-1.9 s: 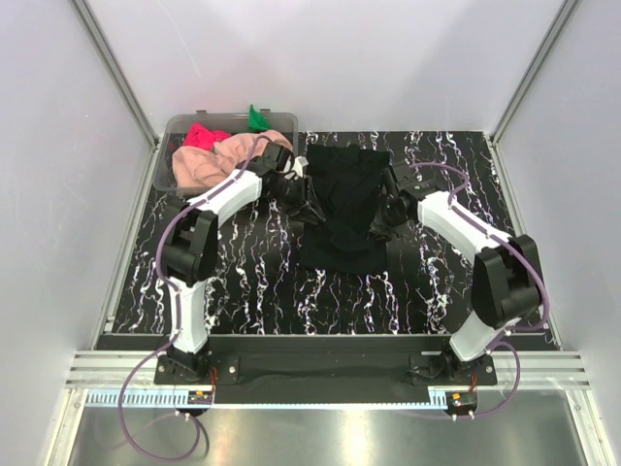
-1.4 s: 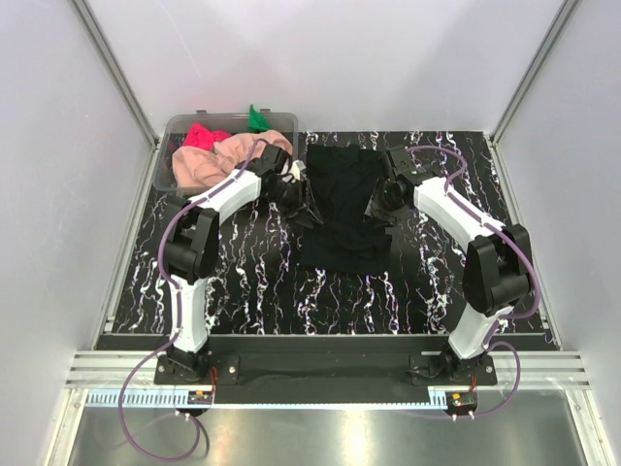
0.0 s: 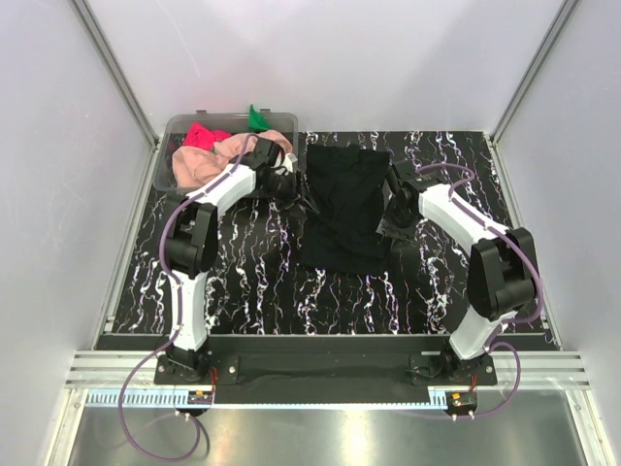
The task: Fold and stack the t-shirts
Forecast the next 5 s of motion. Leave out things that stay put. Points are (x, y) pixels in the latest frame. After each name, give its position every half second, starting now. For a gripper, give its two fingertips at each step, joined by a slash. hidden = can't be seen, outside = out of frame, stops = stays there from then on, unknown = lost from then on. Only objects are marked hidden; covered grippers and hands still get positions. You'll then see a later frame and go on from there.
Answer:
robot's left gripper: (307, 217)/(318, 211) (307, 220)/(318, 213) (306, 227)/(316, 220) (304, 227)/(315, 221) (305, 226)/(316, 220) (310, 224)/(321, 218) (313, 225)/(323, 219) (311, 230)/(323, 225) (316, 242)/(327, 239) (321, 245)/(333, 242) (320, 245)/(331, 243)
robot's right gripper: (382, 242)/(393, 247) (381, 248)/(393, 253) (377, 250)/(389, 255) (382, 252)/(382, 252) (380, 238)/(380, 238) (382, 236)/(382, 236) (375, 234)/(381, 235) (378, 232)/(378, 232) (380, 226)/(380, 226) (377, 210)/(377, 210) (380, 214)/(380, 214)

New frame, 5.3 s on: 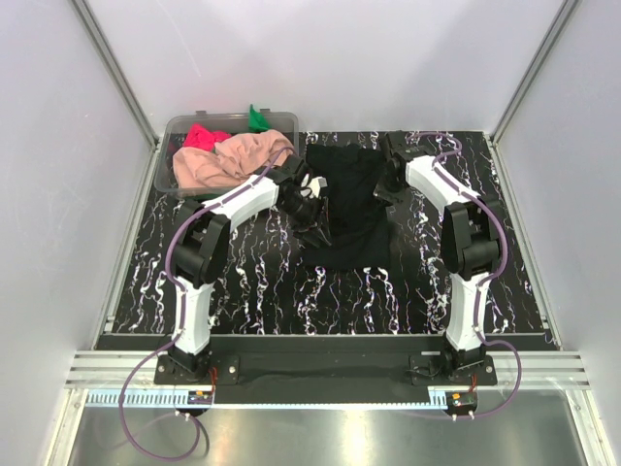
robot's left gripper: (319, 245)/(331, 242) (319, 244)/(330, 242) (319, 244)/(330, 242) (311, 246)/(323, 244) (305, 249)/(318, 247) (303, 250)/(315, 249) (299, 256)/(312, 255) (301, 255)/(315, 253) (314, 245)/(326, 243) (322, 254)/(322, 254) (321, 256)/(321, 256)
robot's right gripper: (382, 205)/(382, 205) (376, 201)/(385, 205) (376, 178)/(388, 183) (372, 226)/(381, 230) (361, 230)/(370, 233) (351, 218)/(360, 221) (347, 209)/(356, 212) (352, 221)/(361, 224) (350, 231)/(358, 233) (346, 232)/(353, 233) (341, 219)/(348, 221)

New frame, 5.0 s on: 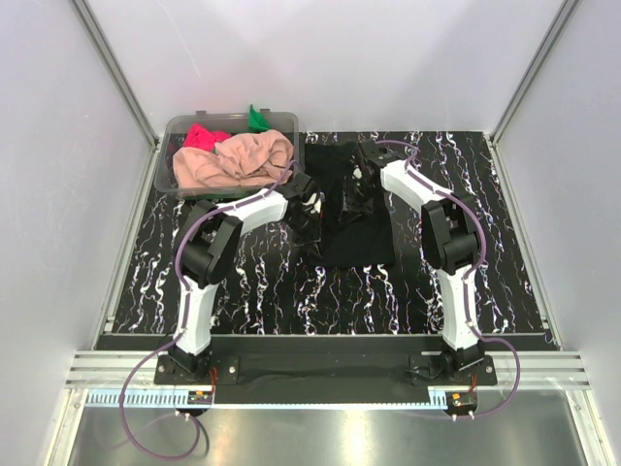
robot's left gripper: (321, 255)/(321, 255) (321, 256)/(321, 256) (321, 256)/(321, 256) (321, 256)/(321, 256) (321, 256)/(321, 256) (320, 256)/(320, 256) (319, 257)/(319, 257) (310, 236)/(320, 236) (308, 237)/(321, 237) (320, 253)/(331, 255) (325, 256)/(325, 256)
robot's right gripper: (341, 219)/(348, 221) (341, 208)/(347, 210) (345, 196)/(351, 197) (343, 212)/(350, 214) (335, 222)/(340, 224) (335, 220)/(338, 221) (332, 203)/(335, 204) (353, 207)/(358, 208) (367, 240)/(372, 241) (376, 248)/(379, 249) (379, 261)/(379, 261)

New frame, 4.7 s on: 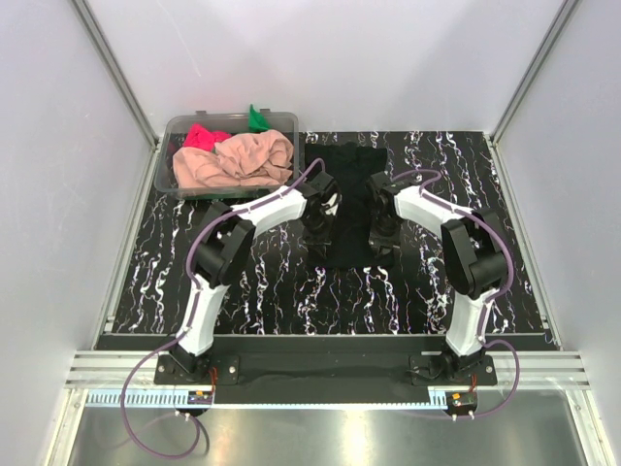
black t-shirt: (348, 206) (346, 210) (339, 228) (333, 247) stops
robot's left gripper: (325, 255)/(326, 255) (325, 257)/(325, 257) (314, 283)/(314, 283) (303, 306)/(303, 306) (296, 298)/(309, 299) (293, 275)/(311, 276) (308, 239)/(326, 234) (310, 238)/(327, 234) (299, 257)/(316, 255) stops
robot's right gripper: (379, 256)/(379, 256) (379, 261)/(379, 261) (370, 286)/(370, 286) (367, 318)/(367, 318) (365, 291)/(367, 291) (378, 280)/(380, 281) (378, 230)/(382, 231) (368, 233)/(376, 235) (367, 247)/(376, 248) (365, 252)/(373, 253) (369, 251)/(369, 251)

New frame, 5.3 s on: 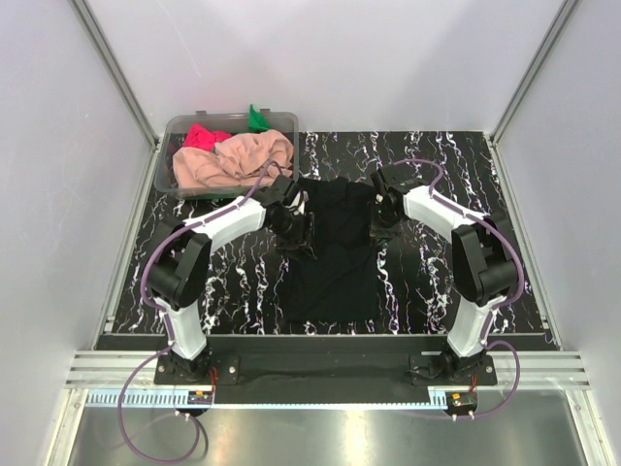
robot's left gripper: (299, 257)/(315, 255) (298, 256)/(314, 254) (296, 261)/(311, 259) (304, 259)/(304, 259) (298, 253)/(298, 253) (292, 254)/(292, 254) (283, 255)/(294, 254) (304, 191)/(315, 189) (303, 206)/(314, 203) (306, 209)/(317, 207) (313, 218)/(324, 217)
robot's right gripper: (374, 244)/(374, 244) (370, 247)/(379, 248) (371, 233)/(379, 235) (372, 235)/(380, 236) (371, 236)/(379, 237) (372, 237)/(379, 238) (373, 238)/(381, 239) (357, 186)/(364, 187) (347, 191)/(353, 192) (346, 209)/(352, 211) (342, 216)/(348, 218)

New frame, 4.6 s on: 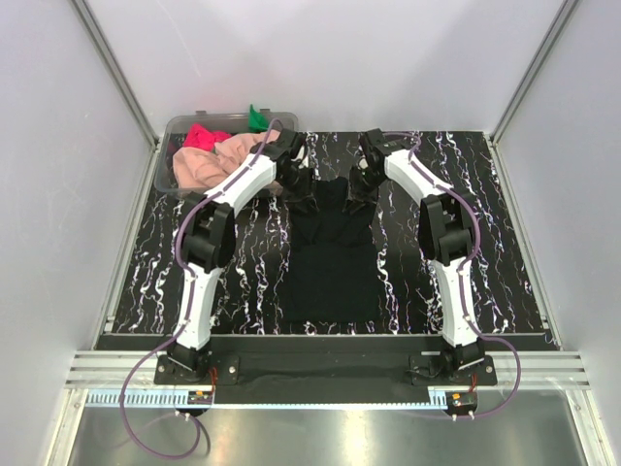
robot's left gripper: (307, 210)/(318, 208) (314, 224)/(324, 223) (308, 228)/(319, 227) (295, 232)/(306, 232) (320, 216)/(331, 216) (320, 230)/(331, 230) (300, 239)/(311, 240) (287, 231)/(299, 231) (304, 204)/(316, 204) (307, 223)/(318, 222) (291, 232)/(303, 232)
robot's right gripper: (345, 210)/(351, 212) (342, 217)/(348, 219) (340, 218)/(346, 220) (341, 220)/(347, 222) (341, 223)/(346, 225) (341, 224)/(347, 226) (342, 226)/(348, 228) (343, 227)/(348, 228) (344, 227)/(350, 228) (345, 226)/(351, 228) (348, 223)/(354, 224)

